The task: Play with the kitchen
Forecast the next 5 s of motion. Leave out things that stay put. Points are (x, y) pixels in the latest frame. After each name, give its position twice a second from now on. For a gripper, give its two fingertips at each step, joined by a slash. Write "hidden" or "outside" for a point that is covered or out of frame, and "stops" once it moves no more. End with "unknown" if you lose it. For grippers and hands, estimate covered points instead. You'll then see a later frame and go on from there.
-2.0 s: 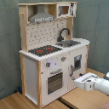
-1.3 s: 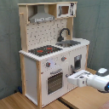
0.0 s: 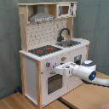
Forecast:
gripper: (55, 66)/(61, 64) (50, 65)/(56, 62) (46, 64)/(52, 61) (46, 66)/(50, 64) (49, 64)/(49, 64) (50, 64)/(50, 64) (50, 64)/(50, 64) (50, 65)/(50, 65) (50, 65)/(50, 65) (50, 65)/(50, 65) (48, 62)/(52, 67)

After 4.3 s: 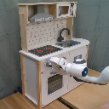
gripper: (50, 65)/(50, 65) (49, 63)/(51, 66) (50, 63)/(54, 68) (53, 65)/(57, 69) (56, 67)/(61, 71) (60, 69)/(64, 71) (63, 70)/(68, 72) (67, 72)/(73, 72) (71, 73)/(77, 73) (75, 74)/(81, 72) (79, 74)/(85, 72)

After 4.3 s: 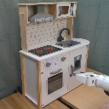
gripper: (74, 73)/(80, 72) (78, 74)/(84, 72) (82, 74)/(88, 72) (85, 76)/(91, 72) (83, 78)/(89, 74) (79, 79)/(85, 75) (75, 81)/(81, 76) (75, 80)/(81, 78) (75, 78)/(81, 78) (75, 76)/(80, 78) (75, 74)/(79, 78)

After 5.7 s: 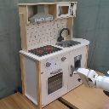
gripper: (75, 73)/(78, 79) (74, 72)/(76, 79) (74, 72)/(76, 80) (73, 71)/(75, 79) (71, 70)/(73, 78) (68, 68)/(70, 76) (65, 67)/(66, 76) (61, 66)/(62, 75) (58, 66)/(59, 74) (59, 70)/(59, 70) (59, 71)/(59, 71)

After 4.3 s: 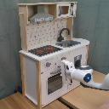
white oven door with window: (55, 83) (56, 84) (57, 85) (58, 85) (58, 86) (59, 86) (60, 87) (60, 88) (61, 88) stops
gripper: (59, 70)/(59, 70) (59, 70)/(59, 70) (60, 72)/(60, 72) (61, 72)/(61, 72) (62, 73)/(62, 73) (63, 74)/(63, 74) (63, 74)/(63, 74) (64, 75)/(64, 75) (64, 76)/(64, 76) (65, 75)/(65, 79) (66, 74)/(66, 82)

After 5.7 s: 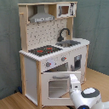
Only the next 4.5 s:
gripper: (70, 77)/(69, 85) (69, 76)/(69, 85) (68, 75)/(69, 83) (67, 73)/(71, 81) (68, 71)/(72, 79) (70, 69)/(75, 76) (74, 67)/(80, 74) (79, 65)/(85, 72) (84, 64)/(91, 71) (88, 63)/(95, 70)

